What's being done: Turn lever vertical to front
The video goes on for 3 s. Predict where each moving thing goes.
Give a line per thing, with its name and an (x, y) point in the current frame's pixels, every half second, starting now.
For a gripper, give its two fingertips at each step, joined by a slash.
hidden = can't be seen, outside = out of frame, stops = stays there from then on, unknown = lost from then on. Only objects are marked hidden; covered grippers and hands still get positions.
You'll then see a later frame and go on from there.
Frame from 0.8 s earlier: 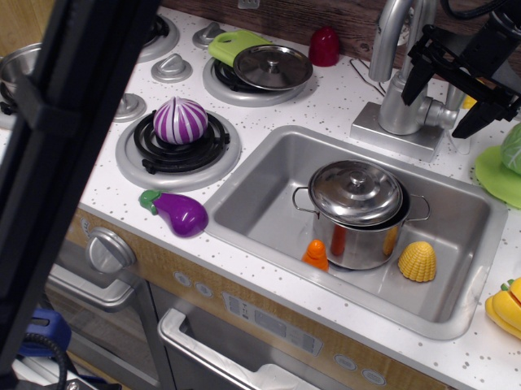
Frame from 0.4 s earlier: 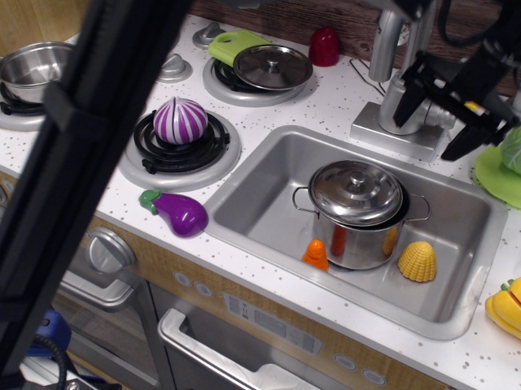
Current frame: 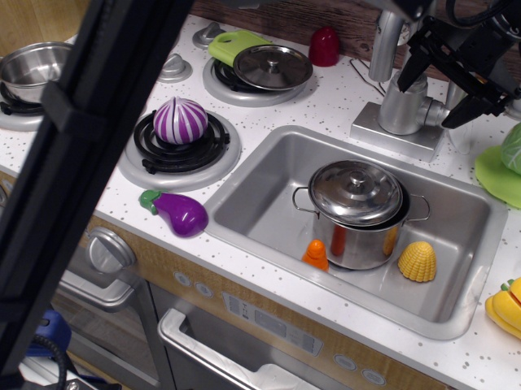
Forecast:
silver faucet lever: (455, 95) (455, 95) (455, 95) (455, 96) (449, 107) (444, 126) (440, 136)
black robot gripper: (401, 90)/(444, 127) (423, 78)/(467, 113) (444, 67)/(489, 98) (443, 73)/(473, 91) (437, 97)/(464, 113) (427, 127)/(455, 141) (421, 145)/(450, 158)

